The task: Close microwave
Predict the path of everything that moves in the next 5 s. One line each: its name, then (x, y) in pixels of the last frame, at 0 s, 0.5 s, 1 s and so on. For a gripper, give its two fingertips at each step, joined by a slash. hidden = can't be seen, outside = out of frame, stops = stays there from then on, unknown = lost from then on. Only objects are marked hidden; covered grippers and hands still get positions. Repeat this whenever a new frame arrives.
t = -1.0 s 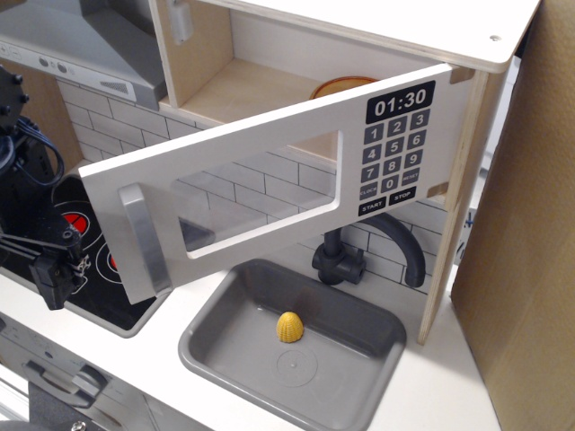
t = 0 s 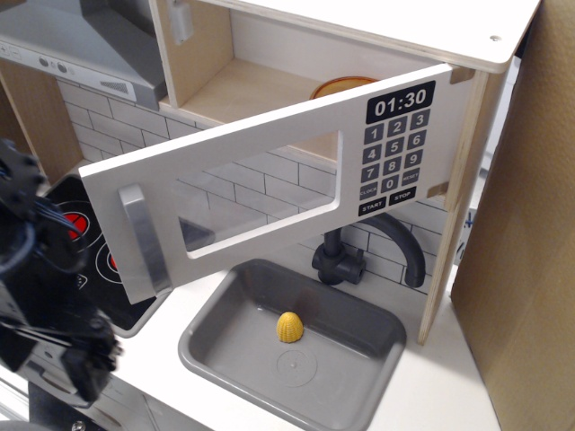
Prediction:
white microwave door: (289, 182) (289, 182) (289, 182) (288, 180) (282, 167) (281, 137) (289, 110) (298, 100) (303, 95) (309, 89) (310, 88)
black robot gripper: (13, 370)/(91, 400) (103, 377)/(185, 403) (196, 371)/(281, 388) (230, 313)/(308, 321) (203, 268)/(275, 272) (206, 213)/(271, 218) (214, 168)/(276, 170) (215, 151)/(277, 150) (217, 144)/(278, 144) (219, 136)/(278, 135) (212, 145)/(271, 143)

